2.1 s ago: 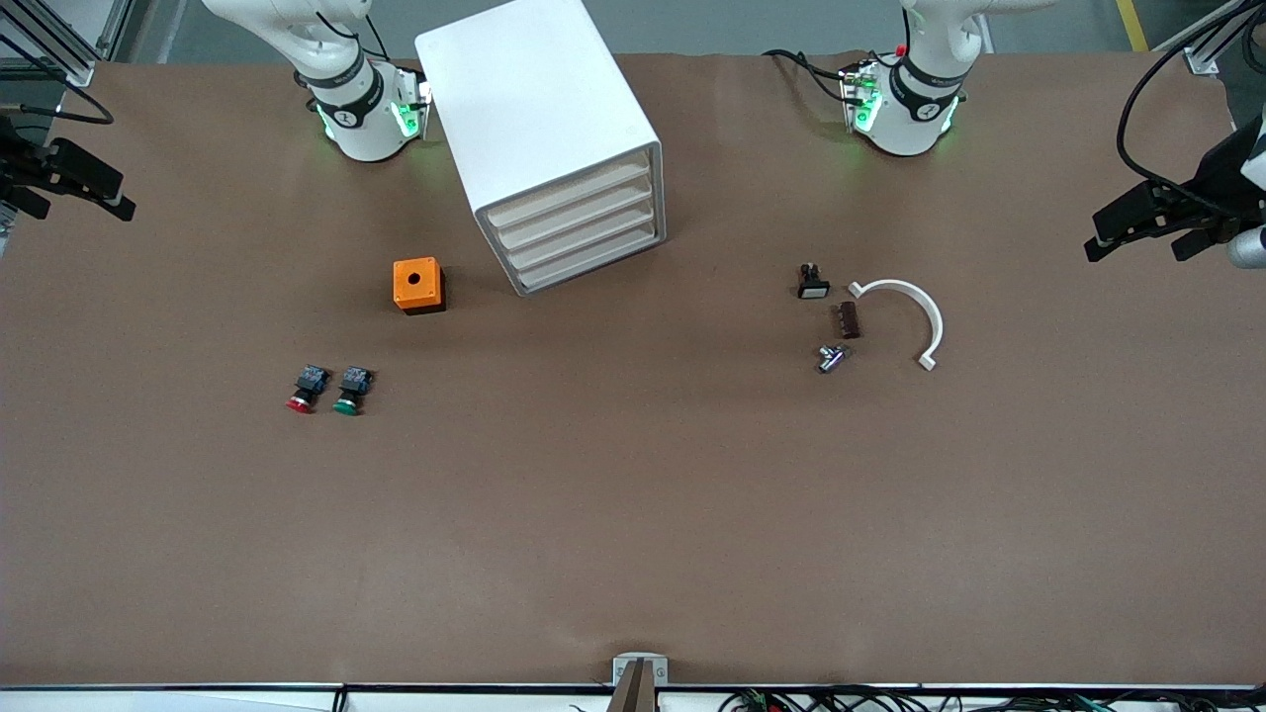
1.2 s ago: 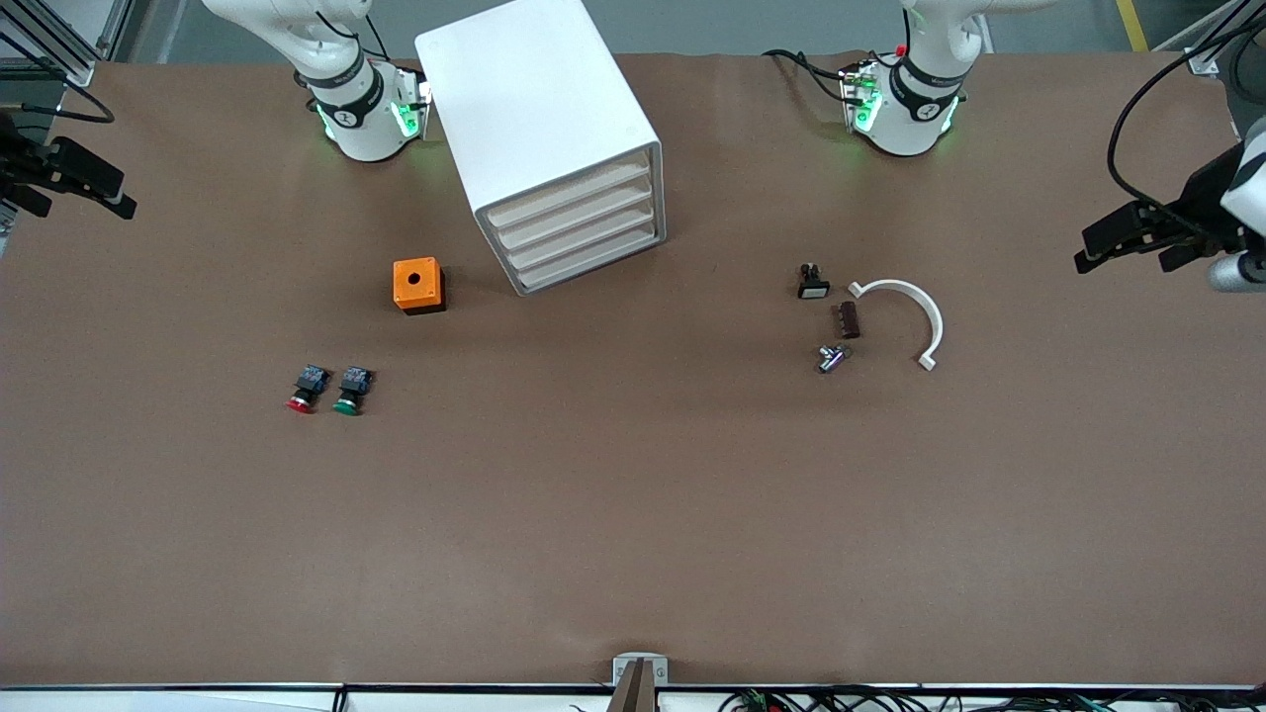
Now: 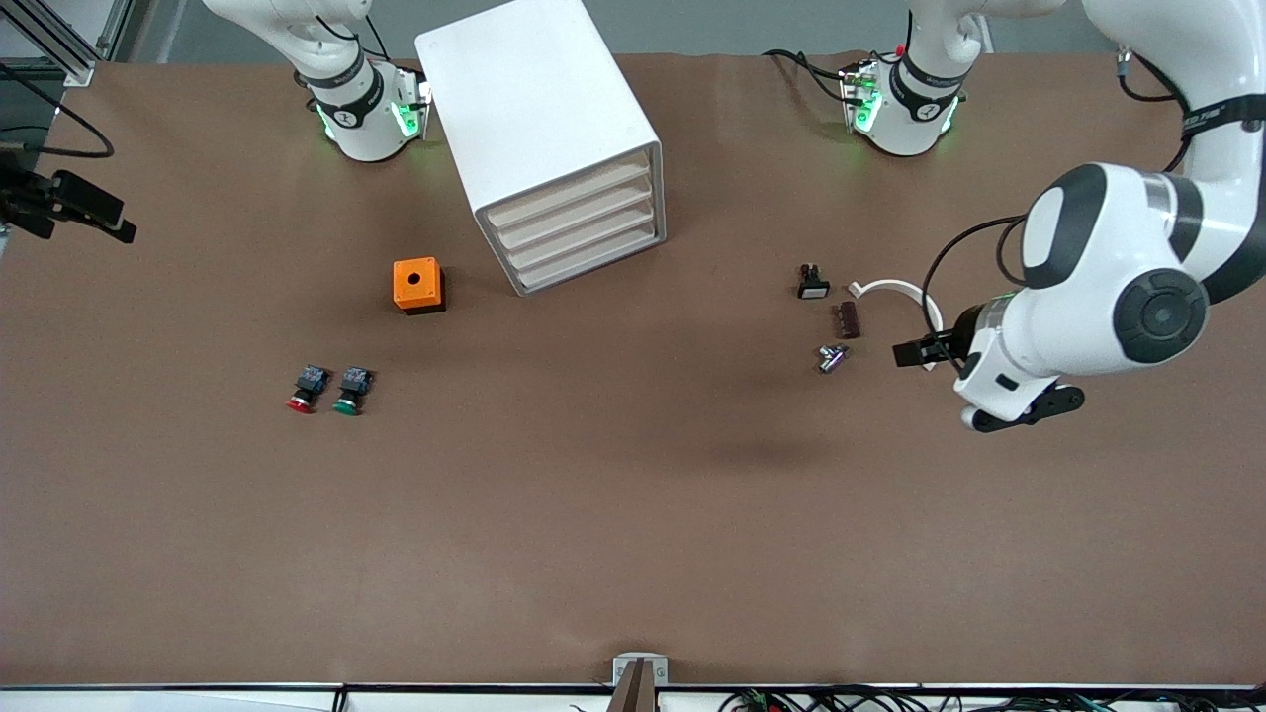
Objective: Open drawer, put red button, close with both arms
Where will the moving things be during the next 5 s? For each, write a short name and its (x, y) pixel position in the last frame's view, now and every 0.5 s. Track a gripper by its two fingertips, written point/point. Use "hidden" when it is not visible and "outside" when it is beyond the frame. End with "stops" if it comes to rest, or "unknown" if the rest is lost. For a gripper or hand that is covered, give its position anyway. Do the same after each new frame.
robot's left gripper: (904, 351)/(967, 336) (830, 370)/(884, 341) (771, 372)/(816, 333) (721, 364)/(753, 314) (688, 344)/(708, 290) (661, 310)/(671, 262) (636, 276)/(641, 233) (628, 251)/(630, 224) (632, 217)/(632, 197) (632, 206)/(632, 186) (626, 193)/(626, 178)
robot's right gripper: (54, 231)/(130, 235) (77, 274)/(146, 281) (125, 342)/(186, 352) (203, 363)/(253, 379) (246, 370)/(293, 387) (263, 376)/(307, 392) (272, 374)/(315, 390) (280, 370)/(323, 386) (291, 374)/(321, 385) (300, 377)/(318, 384) (306, 358)/(325, 370)

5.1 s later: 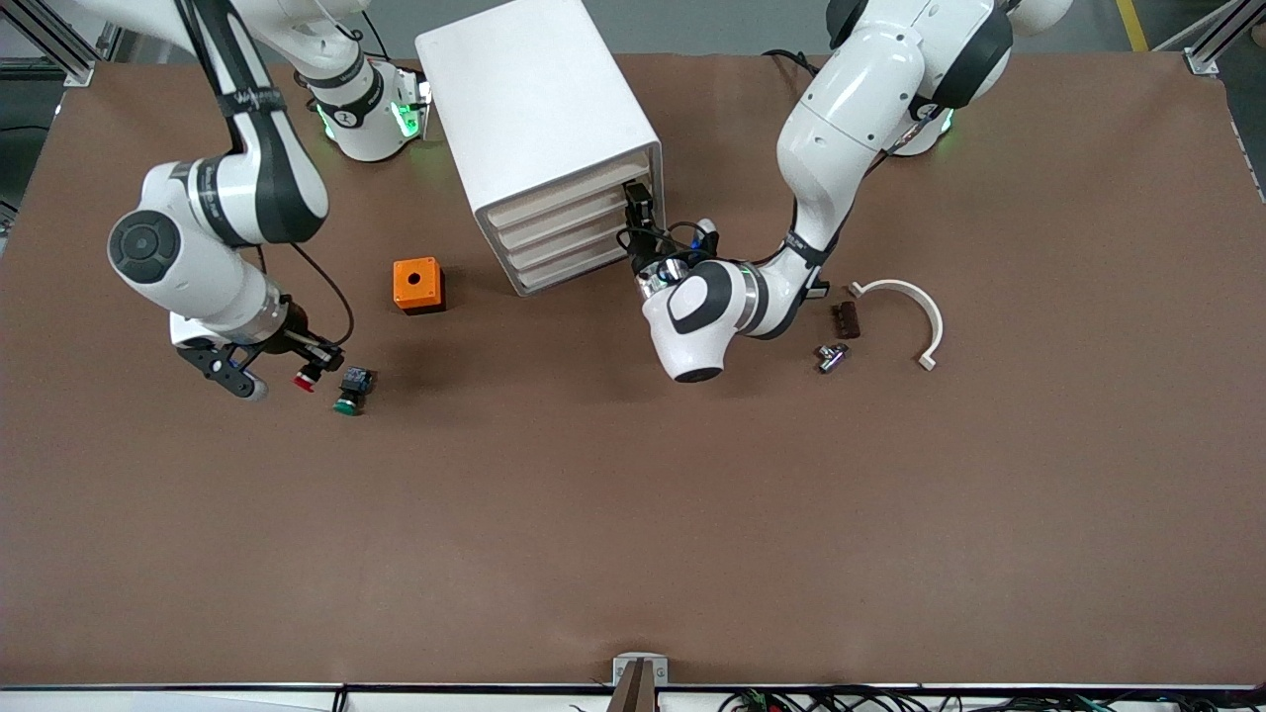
red push button: (313, 368) (359, 342) (397, 322) (439, 308) (489, 296) (535, 285) (565, 275) (594, 265) (617, 257) stops
white cabinet drawer: (548, 154) (548, 154) (556, 173) (572, 204) (580, 220) (584, 228) stops
robot's left gripper: (625, 189)/(625, 175) (623, 181)/(623, 175) (631, 197)/(631, 192) (652, 230)/(652, 225) (661, 242)/(661, 238) (672, 256)/(672, 251) (672, 266)/(673, 252) (672, 298)/(681, 260) (683, 338)/(709, 290) (701, 398)/(733, 350) (691, 440)/(727, 399)
robot's right gripper: (317, 350)/(336, 362) (370, 321)/(389, 338) (412, 299)/(429, 317) (448, 289)/(463, 307) (501, 275)/(517, 294) (551, 265)/(566, 283) (585, 256)/(601, 273) (607, 251)/(622, 268) (616, 241)/(631, 258) (621, 243)/(636, 260) (622, 238)/(645, 265)

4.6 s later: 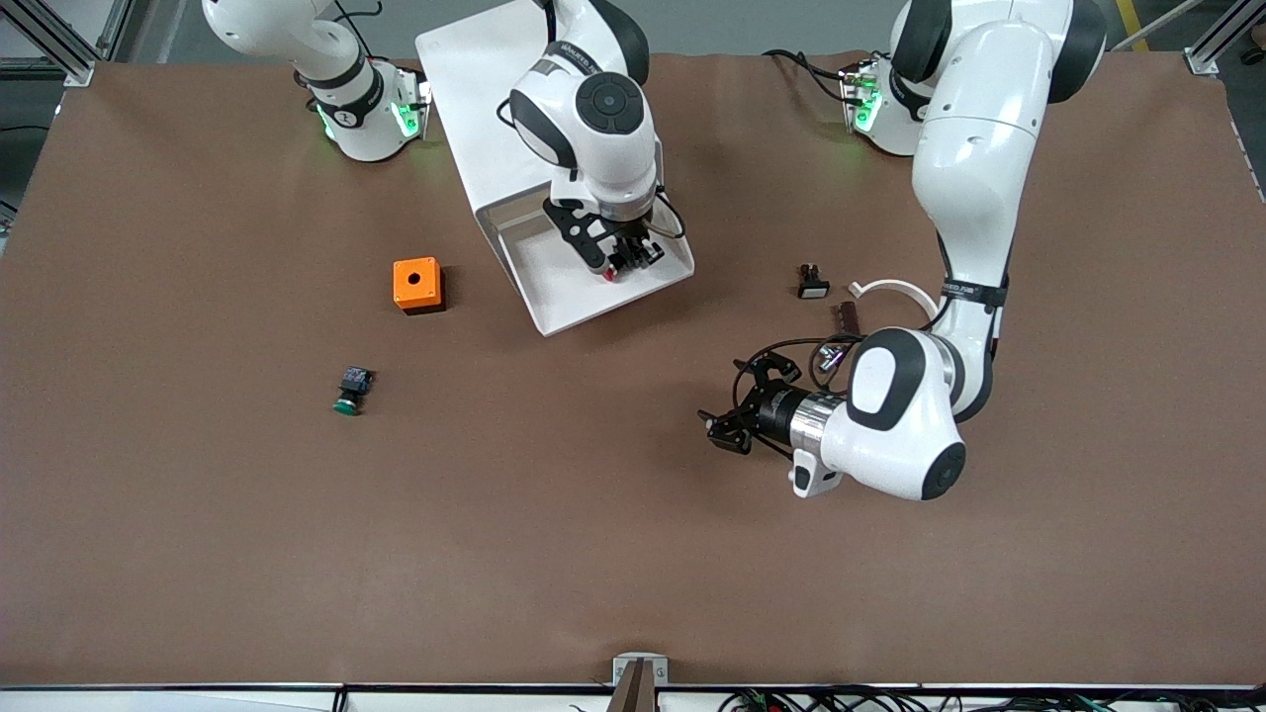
robot's left gripper: (701, 413)/(734, 367) (699, 443)/(736, 403) (725, 446)/(770, 411) (703, 437)/(753, 408) (676, 420)/(727, 390) (634, 382)/(684, 352) (615, 358)/(666, 332) (610, 348)/(660, 324) (599, 335)/(650, 312) (596, 328)/(647, 306) (591, 322)/(642, 301)
robot's right gripper: (624, 244)/(638, 261) (621, 233)/(650, 267) (578, 242)/(628, 274) (422, 278)/(487, 300) (263, 297)/(337, 303) (112, 270)/(190, 275) (91, 269)/(166, 278) (78, 268)/(152, 274) (71, 263)/(143, 269) (67, 270)/(140, 275) (66, 274)/(141, 278)

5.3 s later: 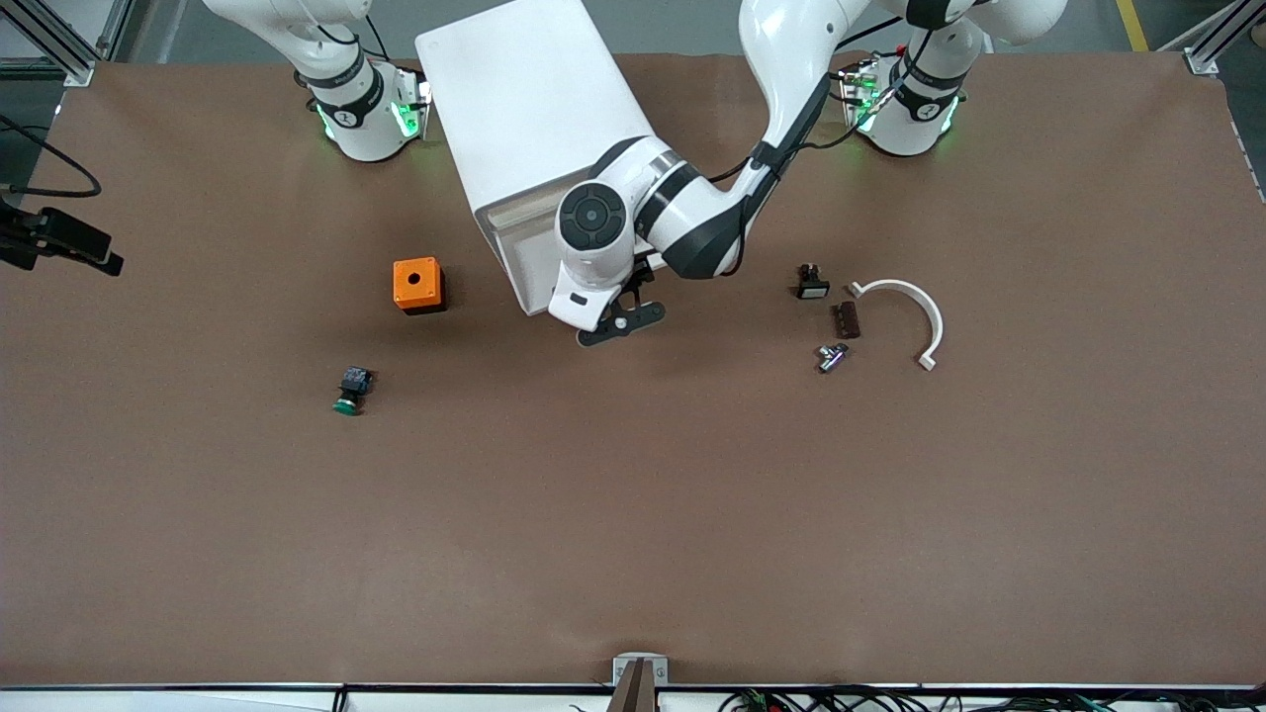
white cabinet drawer: (576, 214) (568, 198) (561, 183) (556, 171) (551, 160) stops
robot's left gripper: (579, 307)/(630, 288) (564, 288)/(616, 271) (558, 276)/(609, 260) (542, 258)/(593, 241) (532, 248)/(582, 230) (527, 241)/(577, 223) (523, 234)/(573, 215) (521, 235)/(570, 216) (540, 276)/(592, 250) (607, 339)/(657, 304) (696, 399)/(740, 357)
robot's right gripper: (37, 263)/(117, 268) (18, 269)/(98, 277) (7, 250)/(87, 258) (9, 242)/(88, 251) (20, 233)/(99, 239) (21, 234)/(100, 239) (22, 234)/(101, 239) (22, 234)/(102, 238) stops

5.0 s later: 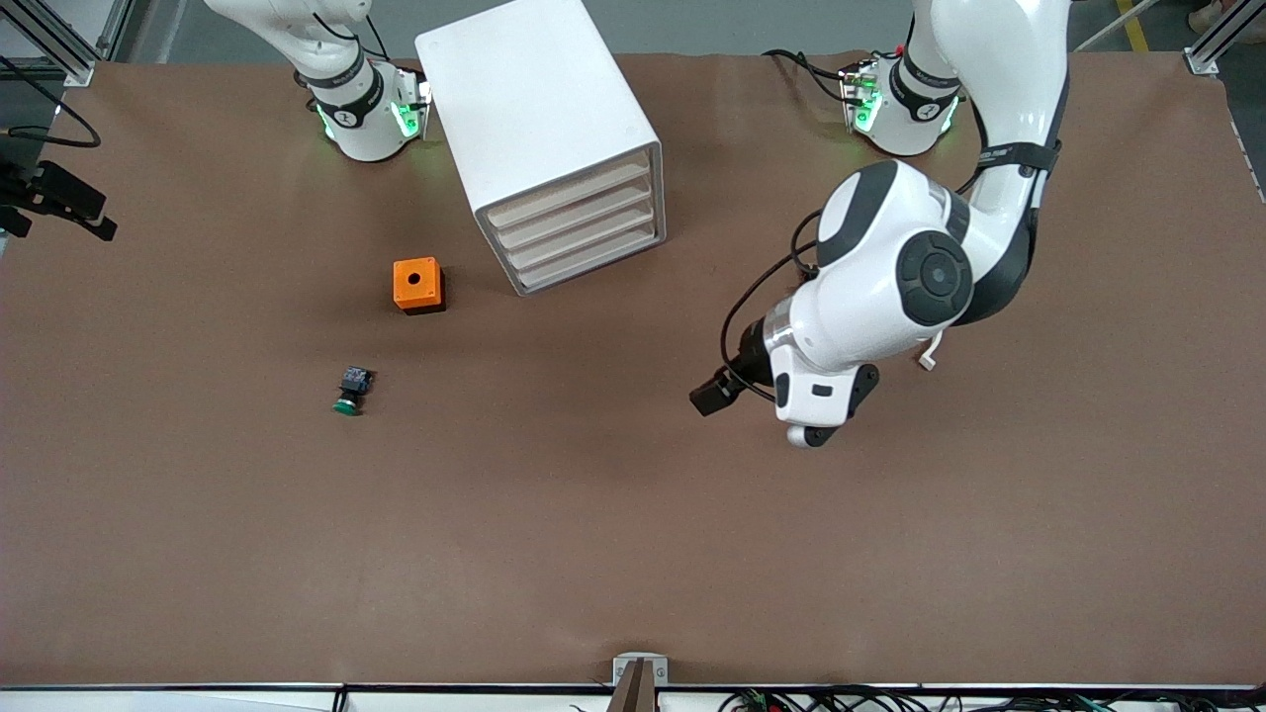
robot's left gripper: (694, 397)/(738, 356) (734, 420)/(775, 376) (807, 389)/(860, 359) (947, 298)/(1009, 291) (1035, 225)/(1100, 232) (1048, 236)/(1119, 240) (1083, 254)/(1159, 256) (1081, 258)/(1160, 259) (1081, 254)/(1164, 253) (1072, 267)/(1154, 266) (1069, 264)/(1150, 264)

